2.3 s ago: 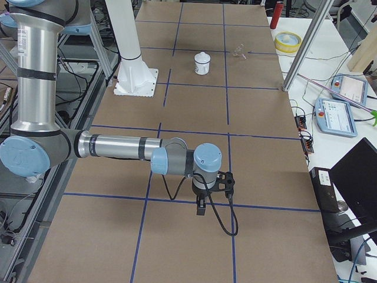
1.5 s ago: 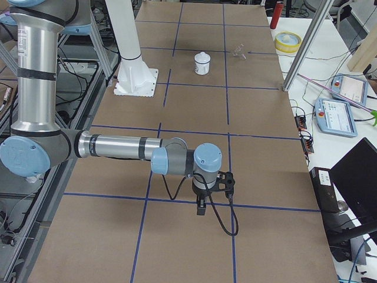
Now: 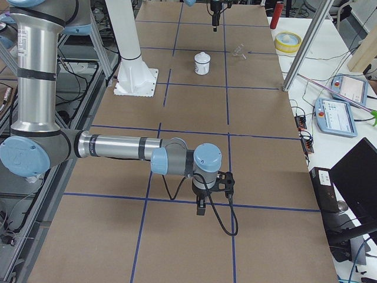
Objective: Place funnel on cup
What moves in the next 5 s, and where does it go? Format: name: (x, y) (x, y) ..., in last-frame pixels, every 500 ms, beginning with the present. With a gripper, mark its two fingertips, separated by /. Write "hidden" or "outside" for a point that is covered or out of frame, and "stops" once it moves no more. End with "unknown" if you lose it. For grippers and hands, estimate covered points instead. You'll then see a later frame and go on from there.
white round lid with knob: (202, 57) (202, 57) (202, 57) (202, 57) (202, 57) (203, 55) (203, 52) (206, 46) (206, 43) (206, 51) (206, 53)
robot's left gripper: (216, 29)/(214, 34) (208, 41)/(207, 47) (204, 50)/(203, 56) (203, 52)/(202, 57) (203, 54)/(202, 58) (202, 55)/(202, 59) (203, 53)/(202, 56) (207, 42)/(206, 45) (206, 39)/(205, 42) (206, 49)/(205, 51) (206, 51)/(205, 53)

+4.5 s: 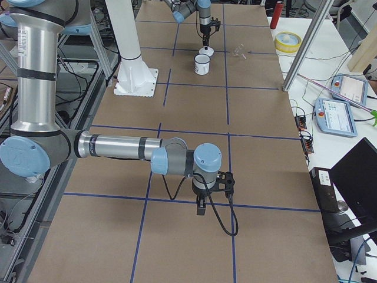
clear funnel: (239, 51) (239, 51) (239, 51) (239, 51) (239, 51) (239, 51) (239, 51) (238, 47) (237, 39) (236, 32) (228, 32)
robot's left gripper: (206, 49)/(205, 51) (206, 51)/(205, 53) (206, 48)/(204, 54) (213, 42)/(213, 48) (222, 46)/(226, 49) (230, 49)/(236, 50) (235, 51)/(241, 51) (240, 51)/(241, 51) (245, 43)/(245, 43) (239, 34)/(240, 34) (227, 31)/(227, 32)

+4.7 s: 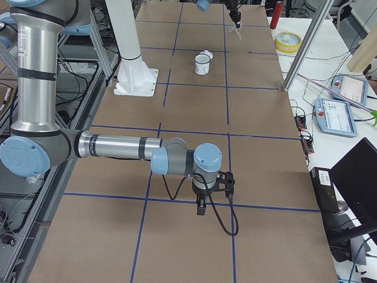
clear funnel: (236, 29) (223, 33) (211, 38) (205, 44) (202, 50) (202, 53) (202, 56) stops
robot's left gripper: (236, 30)/(237, 30) (221, 36)/(221, 36) (208, 44)/(208, 44) (204, 49)/(204, 49) (202, 54)/(202, 55) (203, 56)/(203, 58) (204, 53)/(204, 61) (206, 48)/(206, 55) (219, 34)/(218, 39) (229, 10)/(227, 15) outside/(217, 5)

